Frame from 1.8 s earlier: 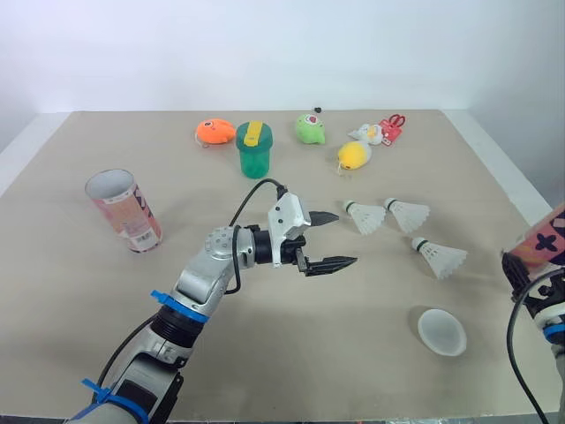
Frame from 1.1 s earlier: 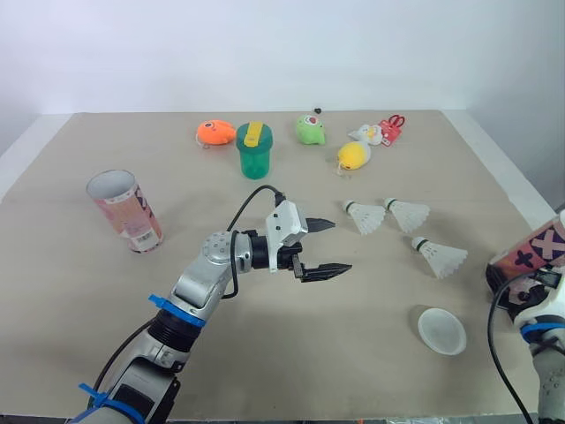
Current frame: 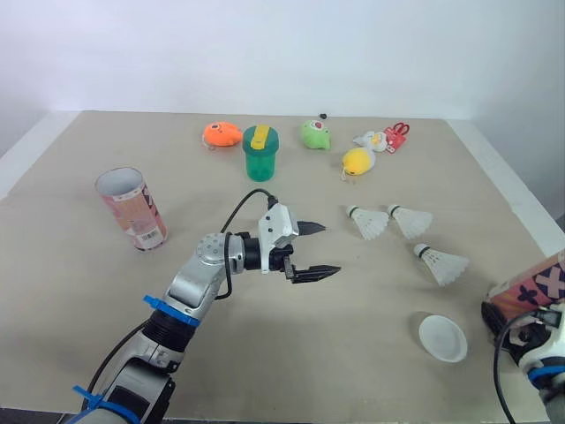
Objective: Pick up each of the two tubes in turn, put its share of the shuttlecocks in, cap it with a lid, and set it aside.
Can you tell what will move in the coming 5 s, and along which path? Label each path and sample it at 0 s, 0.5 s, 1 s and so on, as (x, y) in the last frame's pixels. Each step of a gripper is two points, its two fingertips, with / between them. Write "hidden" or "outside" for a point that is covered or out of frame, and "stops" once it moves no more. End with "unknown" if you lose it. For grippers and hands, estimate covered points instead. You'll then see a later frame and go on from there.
pink patterned tube: (539, 285) (534, 294) (534, 294) (539, 263) (545, 260) (542, 264) (534, 253) (535, 255) (542, 264) stops
left gripper: (327, 228)/(342, 268) (325, 229)/(341, 268) (325, 229)/(341, 268) (326, 229)/(343, 269) (326, 229)/(343, 269) (327, 229)/(343, 269) (286, 223)/(306, 257) (212, 235)/(243, 254) (116, 260)/(162, 255) (123, 230)/(167, 226) (128, 220)/(170, 216)
right gripper: (483, 302)/(519, 292) (478, 314)/(515, 302) (478, 314)/(515, 303) (484, 279)/(523, 272) (491, 278)/(530, 270) (490, 291)/(547, 281) (429, 266)/(469, 247) (361, 260)/(385, 231) (287, 267)/(298, 227) (277, 258)/(291, 221) (277, 254)/(294, 219)

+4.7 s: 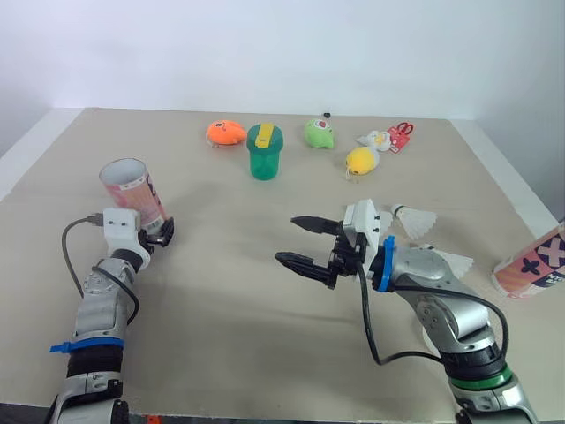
pink patterned tube with barcode: (135, 200) (134, 199) (167, 231) (188, 256) (193, 259) (195, 257) (199, 256) (202, 258) stops
white shuttlecock: (372, 222) (372, 222) (366, 218) (367, 218) (324, 222) (270, 227) (234, 240) (216, 250) stops
white shuttlecock: (447, 264) (447, 264) (440, 260) (442, 261) (441, 260) (440, 259) (444, 261) (447, 263) (446, 262) (448, 263) (433, 262)
left gripper: (128, 221)/(172, 217) (128, 219)/(169, 215) (156, 244)/(174, 264) (160, 264)/(173, 290) (162, 267)/(175, 293) (165, 267)/(178, 292) (169, 267)/(181, 293) (172, 269)/(185, 295) (174, 271)/(187, 297) stops
right gripper: (275, 255)/(290, 219) (278, 253)/(297, 218) (315, 245)/(349, 223) (335, 229)/(370, 221) (306, 232)/(329, 227) (267, 240)/(276, 235) (252, 255)/(267, 231) (314, 256)/(350, 233) (417, 246)/(468, 245) (425, 256)/(459, 255) (419, 261)/(439, 257)

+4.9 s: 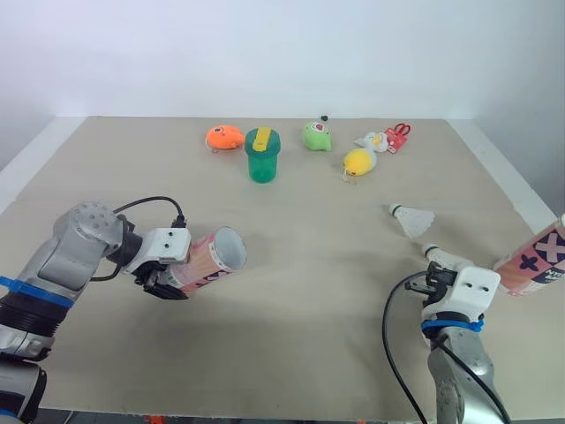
pink patterned tube: (538, 257) (540, 259) (542, 261) (545, 263) (548, 263) (545, 261) (544, 259) (542, 258) (536, 256) (534, 255) (540, 260)
pink patterned tube with barcode: (204, 261) (206, 260) (208, 259) (210, 259) (212, 259) (211, 259) (210, 259) (210, 259) (208, 258) (213, 254) (245, 231)
white shuttlecock: (449, 263) (369, 259) (289, 254) (224, 251) (226, 251) (225, 251) (224, 251) hidden hidden hidden hidden
white shuttlecock: (412, 219) (414, 220) (417, 220) (419, 221) (421, 222) (419, 220) (325, 224) hidden hidden hidden hidden
left gripper: (175, 272)/(189, 298) (177, 271)/(191, 297) (179, 271)/(192, 296) (180, 270)/(194, 296) (182, 270)/(197, 296) (181, 270)/(195, 296) (181, 270)/(195, 296) (181, 269)/(196, 295) (181, 268)/(196, 294) (189, 264)/(204, 290) (236, 245)/(251, 272)
right gripper: (432, 263)/(451, 262) (371, 252)/(392, 236) (309, 240)/(333, 209) (289, 229)/(320, 194) (395, 223)/(446, 219) (393, 217)/(425, 215) (314, 230)/(325, 227) (246, 239)/(251, 235) (230, 239)/(235, 234) (232, 242)/(236, 234) (307, 258)/(311, 231)

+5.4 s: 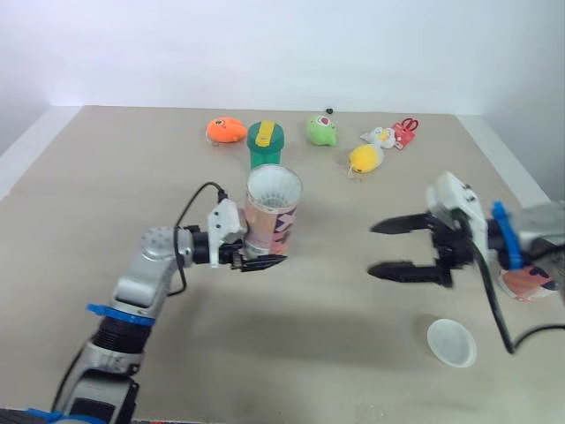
pink patterned tube: (545, 264) (540, 260) (540, 260) (539, 257) (537, 254) (540, 258) (542, 261) hidden hidden hidden hidden
pink patterned tube with barcode: (270, 214) (296, 241) (296, 248) (295, 248) (295, 247) (298, 245) (300, 244) stops
white shuttlecock: (273, 194) (298, 225) (298, 234) (298, 234) (297, 234) hidden hidden hidden hidden hidden hidden
white round lid: (451, 343) (448, 337) (447, 336) (433, 318) (393, 281) (343, 246) (304, 218) (306, 219) stops
left gripper: (273, 231)/(288, 257) (297, 250)/(313, 276) (296, 257)/(311, 282) (295, 257)/(310, 283) (295, 256)/(310, 282) (297, 254)/(312, 280) stops
right gripper: (367, 270)/(370, 230) (423, 306)/(428, 267) (434, 319)/(441, 289) (423, 302)/(427, 290) (388, 264)/(390, 260) (335, 228)/(336, 223) (293, 200)/(293, 194) (295, 201)/(296, 194) (297, 209)/(297, 203) stops

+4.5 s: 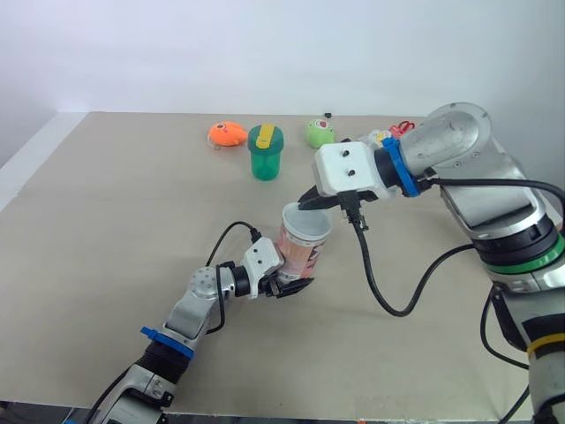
pink patterned tube: hidden hidden hidden (542, 261) (542, 261) (542, 261) (541, 261) (541, 261) (536, 258) (531, 254) (537, 259)
pink patterned tube with barcode: (303, 245) (303, 245) (304, 245) (304, 245) (304, 245) (302, 248) (301, 251) (299, 254) (295, 252) (290, 250) (364, 209)
white round lid: (307, 222) (307, 223) (309, 223) (307, 223) (309, 223) (308, 226) (306, 229) (305, 232) (299, 230) (294, 227) (378, 185)
left gripper: (299, 253)/(314, 279) (299, 253)/(314, 279) (299, 253)/(314, 279) (299, 253)/(314, 279) (299, 253)/(314, 279) (296, 253)/(313, 284) (292, 254)/(311, 288) (289, 254)/(310, 292) (278, 261)/(294, 298) (267, 268)/(277, 303) (268, 225)/(283, 261)
right gripper: (298, 208)/(298, 202) (299, 208)/(299, 202) (302, 209)/(300, 202) (303, 216)/(294, 185) (298, 208)/(297, 203) (311, 218)/(313, 203) (325, 228)/(328, 203) (338, 238)/(344, 203) (306, 264)/(320, 231) (274, 289)/(297, 259) (329, 238)/(362, 227)

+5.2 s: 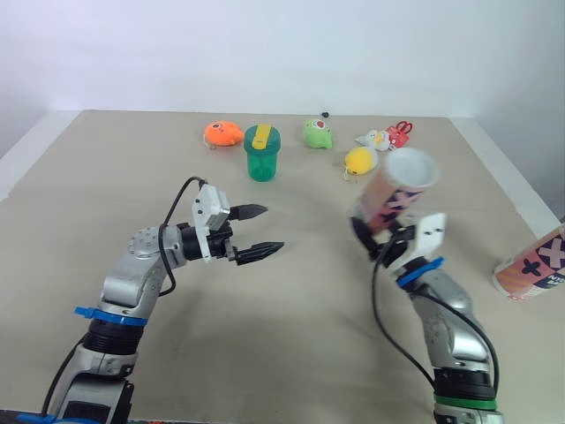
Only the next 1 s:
pink patterned tube with barcode: (394, 193) (422, 205) (450, 217)
white round lid: (412, 168) (443, 180) (473, 193)
left gripper: (268, 208)/(285, 244) (265, 214)/(284, 247) (262, 220)/(283, 249)
right gripper: (351, 218)/(388, 215) (369, 239)/(406, 238) (386, 259)/(425, 262)

